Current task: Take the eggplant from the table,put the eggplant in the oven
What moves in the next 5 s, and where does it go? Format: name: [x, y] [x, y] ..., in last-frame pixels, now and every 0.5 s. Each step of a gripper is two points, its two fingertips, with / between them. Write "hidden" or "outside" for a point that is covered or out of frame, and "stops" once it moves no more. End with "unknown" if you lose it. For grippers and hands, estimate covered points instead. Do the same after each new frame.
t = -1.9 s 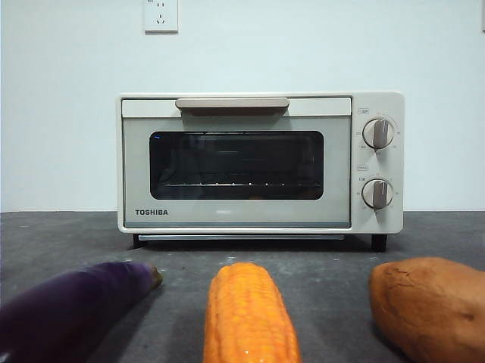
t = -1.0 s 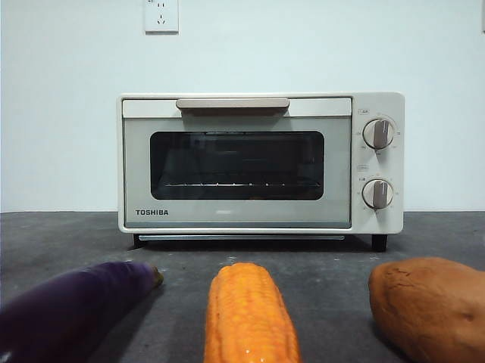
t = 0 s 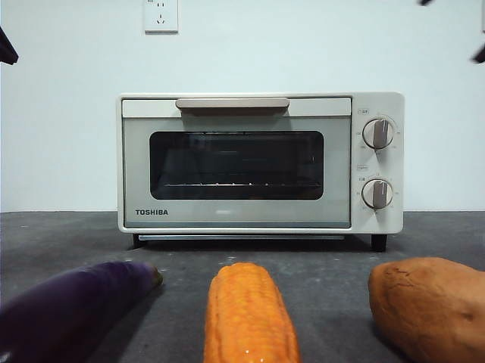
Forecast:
purple eggplant: [70, 315] [70, 315] [70, 315] [100, 302] [169, 56] hidden hidden hidden hidden hidden [256, 85]
oven door with window: [237, 163] [237, 163] [237, 163] [237, 163] [237, 163] [237, 163] [237, 163] [236, 164] [233, 218] [231, 244] [231, 244]
left gripper: [13, 64]/[18, 58] [13, 64]/[19, 58] [9, 71]/[14, 66] [6, 76]/[11, 71] [36, 48]/[42, 42] [154, 51]/[158, 46] [212, 93]/[219, 91] [225, 110]/[232, 107] [236, 120]/[243, 117] [163, 122]/[170, 118] [17, 146]/[24, 142]
right gripper: [421, 4]/[473, 61] [198, 87]/[281, 140] [64, 239]/[171, 264] [50, 287]/[131, 286] outside outside outside outside outside outside [216, 94]/[216, 101]

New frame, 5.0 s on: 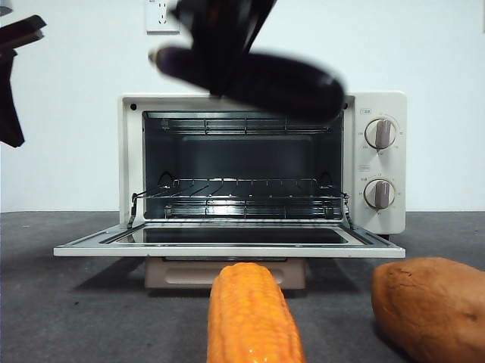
purple eggplant: [256, 82] [251, 154] [253, 172] [253, 173] [253, 173] [253, 173] [253, 173] [253, 173] [253, 170] [253, 163] [254, 162]
oven door with window: [231, 244] [231, 244] [231, 244] [231, 244] [231, 244] [231, 244] [231, 244] [231, 241] [232, 232] [234, 199] [237, 163]
left gripper: [17, 147]/[23, 142] [26, 138]/[33, 133] [26, 138]/[33, 133] [26, 138]/[33, 133] [30, 185]/[38, 180] [36, 251]/[44, 246] [50, 275]/[58, 269] [74, 273]/[81, 266] [84, 258]/[90, 251] [99, 204]/[103, 198] [105, 105]/[107, 100]
right gripper: [215, 91]/[215, 98] [224, 159]/[226, 169] [221, 166]/[224, 175] [221, 166]/[224, 175] [206, 116]/[208, 121] outside outside outside outside outside outside

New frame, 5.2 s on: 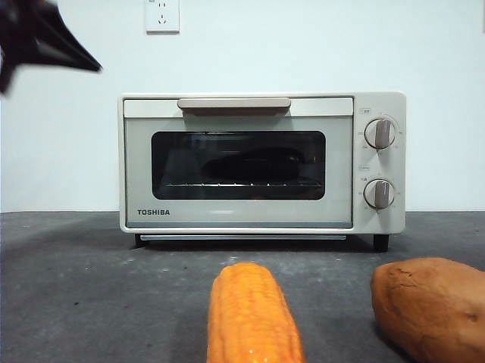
left gripper: [99, 72]/[102, 67] [20, 4]/[23, 1] outside outside outside outside outside outside outside outside outside
right gripper: outside [472, 120]/[478, 126] [483, 115]/[483, 119] [483, 115]/[483, 119] [483, 115]/[483, 119] [483, 115]/[483, 119] outside outside outside outside outside

